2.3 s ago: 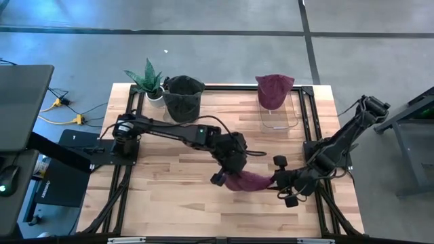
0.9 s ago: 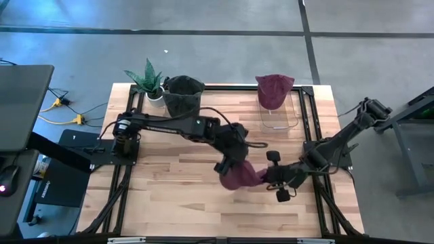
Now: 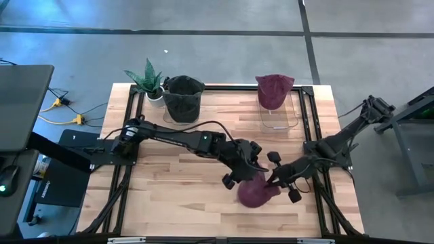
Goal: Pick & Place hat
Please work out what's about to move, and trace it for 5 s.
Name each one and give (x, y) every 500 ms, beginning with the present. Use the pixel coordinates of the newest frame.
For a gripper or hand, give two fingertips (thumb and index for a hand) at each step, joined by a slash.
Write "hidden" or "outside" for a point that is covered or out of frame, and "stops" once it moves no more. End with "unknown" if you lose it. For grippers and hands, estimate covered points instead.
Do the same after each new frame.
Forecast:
maroon cap: (257, 190) (262, 194) (261, 197) (261, 201) (254, 192) (256, 186) (256, 186) (256, 186) (255, 186) (251, 183) (248, 181)
robot's left gripper: (261, 169)/(253, 179) (264, 169)/(257, 179) (268, 178)/(261, 188) (264, 186)/(261, 190) (251, 188)/(251, 188) (254, 182)/(254, 183) (256, 182)/(255, 182) (266, 176)/(256, 185) (246, 190)/(245, 190) (251, 183)/(251, 183) (255, 178)/(255, 178)
robot's right gripper: (263, 186)/(263, 186) (267, 193)/(267, 193) (267, 194)/(267, 194) (269, 194)/(268, 193) (271, 186)/(270, 184) (268, 185)/(265, 175) (267, 188)/(267, 187) (264, 182)/(264, 182) (268, 188)/(267, 186) (264, 185)/(260, 172) (260, 177)/(259, 166)

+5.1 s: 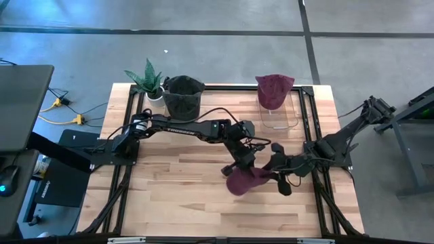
maroon cap: (247, 180) (266, 176) (270, 129) (273, 96) (274, 92) stops
robot's left gripper: (256, 177)/(255, 177) (247, 162)/(242, 167) (226, 165)/(220, 170) (229, 189)/(223, 191) (227, 186)/(221, 189) (228, 184)/(223, 187) (236, 170)/(232, 175) (236, 132)/(234, 138) (203, 120)/(202, 127) (174, 127)/(175, 132) (174, 126)/(174, 126)
robot's right gripper: (260, 177)/(260, 170) (267, 176)/(267, 174) (275, 128)/(275, 126) (281, 87)/(281, 85) (274, 98)/(274, 97) (275, 89)/(275, 88) (280, 91)/(280, 80) (272, 130)/(273, 124) (268, 147)/(268, 147) (267, 141)/(267, 141) (279, 142)/(279, 142)

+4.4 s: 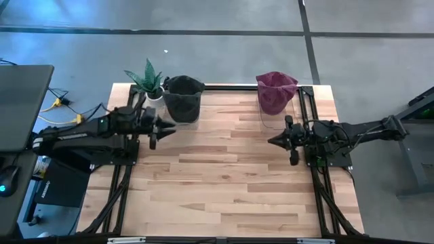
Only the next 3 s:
human hand: outside outside outside (0, 192)/(2, 186) (0, 178)/(4, 169) stops
robot's left gripper: (176, 125)/(177, 130) (175, 128)/(175, 128) (164, 134)/(164, 134) (170, 138)/(170, 138) stops
robot's right gripper: (267, 142)/(267, 142) (275, 144)/(275, 144) (280, 143)/(280, 143) (277, 145)/(277, 145) (275, 143)/(275, 143) stops

